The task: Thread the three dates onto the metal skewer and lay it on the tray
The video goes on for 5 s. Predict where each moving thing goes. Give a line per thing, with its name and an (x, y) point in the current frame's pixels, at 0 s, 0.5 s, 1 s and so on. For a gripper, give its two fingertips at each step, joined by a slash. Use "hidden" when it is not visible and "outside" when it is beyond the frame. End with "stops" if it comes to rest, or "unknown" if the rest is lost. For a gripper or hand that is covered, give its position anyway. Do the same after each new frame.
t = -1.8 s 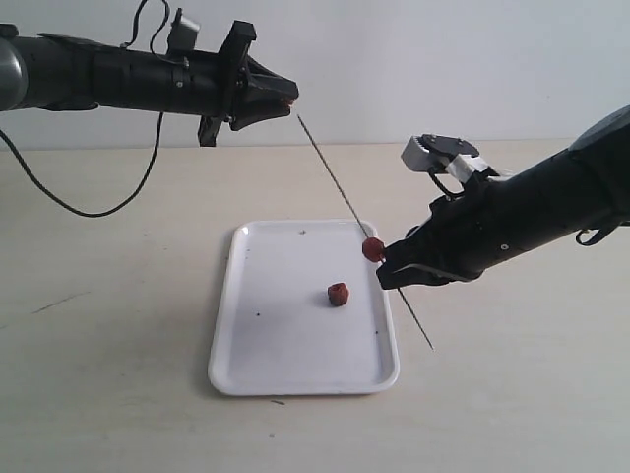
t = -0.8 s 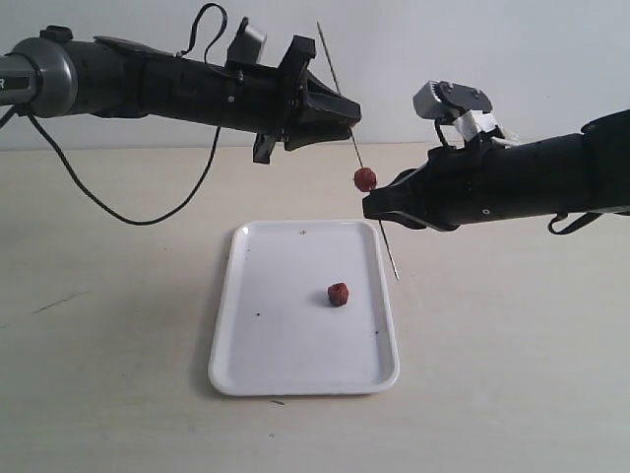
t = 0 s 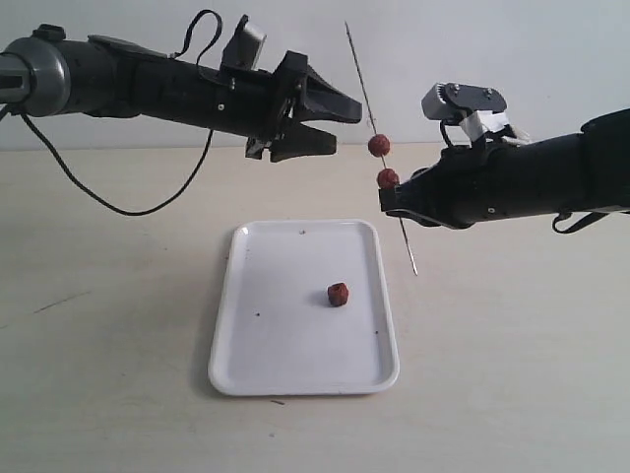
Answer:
thin metal skewer: (381, 149) (419, 151) (457, 153) (479, 155) (479, 156) (478, 157) (477, 158) (476, 160) (476, 160) (476, 160) (473, 164)
red date: (379, 146) (417, 151) (455, 156) (478, 159) (478, 160) (477, 161) (476, 162) (475, 164) (475, 164) (475, 164) (472, 168)
robot's left gripper: (339, 149)/(365, 119) (299, 252)/(320, 273) (332, 249)/(345, 292) (335, 253)/(350, 295) (332, 269)/(347, 310) (334, 271)/(351, 309) (327, 274)/(345, 310) (331, 276)/(348, 310) (330, 283)/(347, 314) (333, 287)/(344, 308) (331, 292)/(342, 311)
robot's right gripper: (391, 207)/(392, 207) (455, 198)/(456, 198) (484, 203)/(485, 203) (483, 204)/(484, 204) (483, 204)/(484, 204) (482, 206)/(484, 206) (482, 206)/(483, 206) stops

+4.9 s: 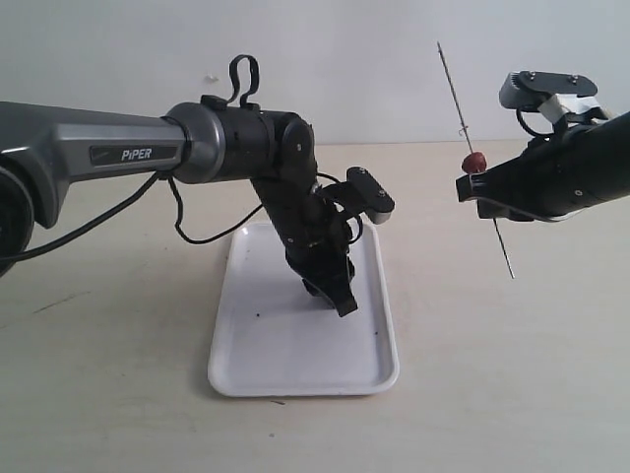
thin metal skewer: (475, 160) (462, 184) (445, 210) (418, 237) (406, 229) (398, 222) (398, 226) (401, 231) (400, 229) (389, 220) (379, 209)
red date: hidden hidden (464, 232) (448, 259) (437, 251) (428, 247) (428, 250) (430, 254) (429, 251) (418, 241) (410, 232)
red date: (474, 164) (461, 187) (446, 214) (424, 245) (414, 237) (407, 232) (406, 236) (409, 240) (407, 238) (397, 229) (388, 219)
robot's left gripper: (333, 289)/(344, 309) (320, 267)/(333, 283) (287, 182)/(303, 178) (245, 142)/(258, 129) (255, 144)/(268, 131) (257, 144)/(270, 131) (265, 146)/(278, 133) (267, 148)/(280, 135) (280, 155)/(294, 143) (281, 159)/(295, 148) (298, 161)/(313, 150)
robot's right gripper: (480, 208)/(482, 208) (482, 220)/(484, 220) (476, 251)/(477, 250) (454, 282)/(455, 281) (445, 272)/(446, 270) (444, 270)/(445, 269) (438, 265)/(439, 264) (443, 273)/(444, 272) (441, 269)/(442, 267) (428, 258)/(428, 256) (422, 249)/(422, 248)

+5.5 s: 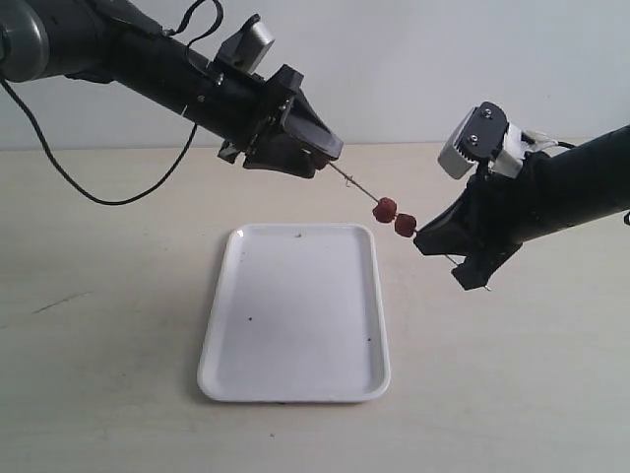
thin metal skewer: (373, 198) (376, 177) (383, 116) (369, 79) (382, 46) (373, 82) (349, 169) (326, 256) (313, 297) (308, 308) (302, 318)
red date: (405, 225) (406, 208) (397, 152) (384, 125) (390, 84) (389, 102) hidden hidden hidden hidden (300, 331)
red date: (385, 210) (388, 192) (388, 132) (376, 102) (384, 59) (382, 83) hidden hidden hidden hidden (300, 314)
red date: (318, 155) (332, 133) (355, 54) (341, 9) hidden (356, 23) (338, 115) (320, 206) (311, 248) (306, 258) (302, 268)
robot's left gripper: (315, 174)/(343, 154) (313, 169)/(344, 147) (293, 154)/(306, 145) (294, 166)/(294, 165) (290, 211)/(291, 210) (255, 184)/(255, 184) (140, 170)/(141, 171) (107, 155)/(108, 155) stops
robot's right gripper: (417, 244)/(418, 243) (417, 228)/(418, 227) (399, 175)/(400, 175) (383, 152)/(384, 152) (364, 101)/(365, 101) (387, 152)/(388, 152) (315, 228)/(317, 228) (309, 314)/(310, 315) (314, 337)/(316, 338) (306, 344)/(313, 346) (294, 341)/(324, 349)

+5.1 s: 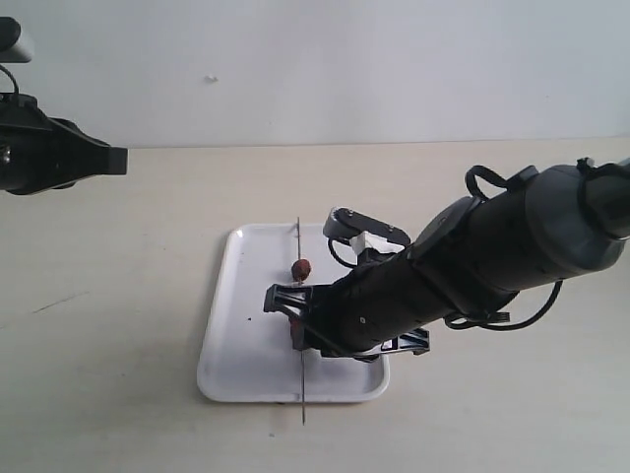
robot's left gripper: (107, 155)/(108, 155) (102, 156)/(102, 156) outside outside outside stops
robot's right gripper: (294, 341)/(324, 349) (285, 296)/(316, 298) (319, 162)/(320, 162) outside outside outside outside outside outside outside outside

